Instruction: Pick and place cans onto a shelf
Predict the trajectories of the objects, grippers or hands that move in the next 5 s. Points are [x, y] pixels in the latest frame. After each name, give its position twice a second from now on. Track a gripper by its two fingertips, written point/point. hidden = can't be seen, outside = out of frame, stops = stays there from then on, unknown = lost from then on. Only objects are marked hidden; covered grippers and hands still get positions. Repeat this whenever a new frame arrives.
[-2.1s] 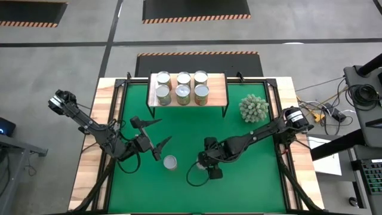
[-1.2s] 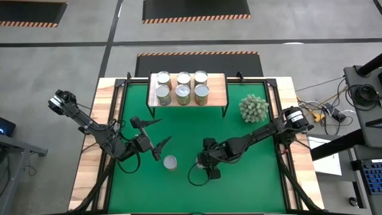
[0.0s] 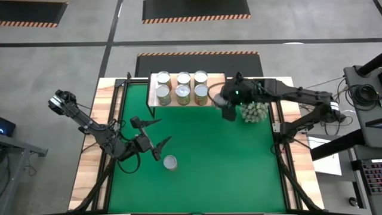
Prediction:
small silver-lidded can: [219, 101] [220, 89] [219, 87] stops
small silver-lidded can: [170, 163] [170, 163] [170, 163] [170, 163] [170, 163] [170, 163] [170, 163] [170, 163] [170, 163] [170, 163] [178, 158]
robot's left gripper: [162, 119]/[170, 135] [162, 119]/[170, 135] [162, 120]/[170, 135] [162, 119]/[170, 135] [162, 120]/[171, 136] [163, 121]/[172, 137] [163, 121]/[172, 137] [163, 121]/[172, 137] [166, 137]/[170, 152] [157, 168]/[158, 178] [172, 153]/[172, 153]
robot's right gripper: [218, 107]/[222, 96] [218, 92]/[222, 82] [217, 89]/[220, 79] [216, 89]/[221, 77] [222, 92]/[225, 82] [216, 85]/[216, 85] [216, 79]/[216, 78] [217, 78]/[217, 78] [217, 87]/[217, 87] [217, 121]/[217, 121] [218, 131]/[218, 131]

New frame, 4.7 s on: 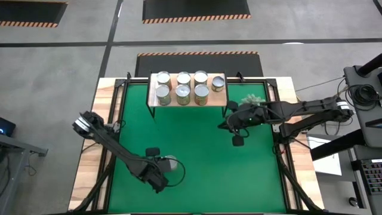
small silver-lidded can: [170, 163] [184, 155] [184, 155] [184, 155] [184, 153] [184, 154] [184, 155] [184, 155] [182, 155] [181, 153] [181, 152]
robot's left gripper: [162, 165]/[163, 170] [177, 147]/[177, 147] [176, 160]/[176, 160] [179, 161]/[179, 161] [177, 156]/[177, 156] [178, 158]/[178, 158] [176, 152]/[176, 152] [175, 155]/[175, 155] [176, 157]/[176, 157] [176, 156]/[176, 156] [172, 151]/[172, 151]
robot's right gripper: [218, 127]/[218, 127] [217, 136]/[217, 136] [206, 145]/[206, 144] [192, 143]/[192, 143] [190, 149]/[190, 149] [189, 146]/[189, 146] [192, 155]/[192, 155] [193, 153]/[193, 153] [189, 160]/[188, 151] [185, 162]/[184, 149] [190, 161]/[188, 149]

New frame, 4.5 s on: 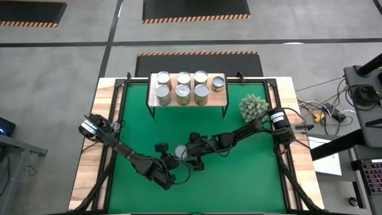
small silver-lidded can: [181, 153] [181, 152] [181, 152] [182, 152] [182, 152] [183, 152] [186, 151] [200, 132] [214, 107] [218, 98] [218, 98]
robot's left gripper: [176, 156]/[176, 156] [172, 151]/[172, 151] [175, 153]/[175, 153] [175, 153]/[175, 153] [175, 153]/[175, 153] [175, 152]/[175, 152] [175, 151]/[175, 151] [174, 153]/[174, 153] [175, 149]/[175, 149] stops
robot's right gripper: [185, 162]/[184, 149] [190, 161]/[188, 149] [187, 157]/[185, 145] [185, 157]/[183, 145] [185, 156]/[183, 144] [183, 158]/[182, 145] [184, 157]/[182, 148] [200, 141]/[199, 130] [216, 107]/[218, 97] [216, 103]/[220, 92] [217, 101]/[221, 89]

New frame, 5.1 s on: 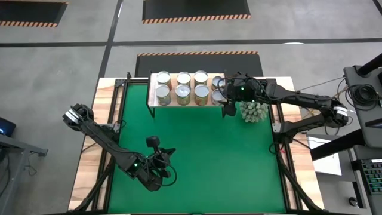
robot's left gripper: [175, 148]/[175, 148] [175, 148]/[175, 148] [175, 147]/[175, 147] [175, 147]/[175, 147] [175, 148]/[175, 148] [166, 150]/[166, 150] [157, 143]/[157, 143] [151, 135]/[151, 135] [152, 127]/[152, 127] [171, 121]/[171, 121] [180, 100]/[180, 100]
robot's right gripper: [218, 101]/[221, 89] [218, 100]/[221, 88] [215, 95]/[216, 94] [216, 95]/[216, 95] [217, 92]/[217, 92] [220, 119]/[220, 119] [233, 125]/[233, 125] [240, 127]/[240, 127] [242, 124]/[242, 124] stops

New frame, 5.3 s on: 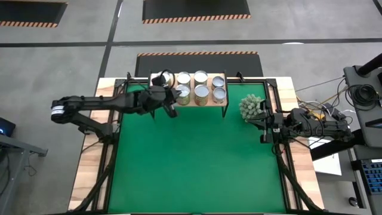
robot's left gripper: [181, 92]/[181, 92] [184, 92]/[184, 92] [185, 92]/[185, 92] [186, 93]/[186, 93] [185, 90]/[185, 90] [183, 89]/[183, 89] [186, 91]/[186, 91] [184, 104]/[184, 104] [158, 131]/[158, 131] [149, 132]/[149, 132] [149, 132]/[149, 132]
robot's right gripper: [242, 122]/[242, 122] [242, 122]/[242, 122] [242, 121]/[242, 121] [242, 121]/[242, 121] [242, 121]/[242, 121] [242, 121]/[242, 121] [242, 121]/[242, 121] [242, 123]/[242, 123] [243, 127]/[243, 127] [242, 129]/[242, 129] [242, 113]/[242, 113]

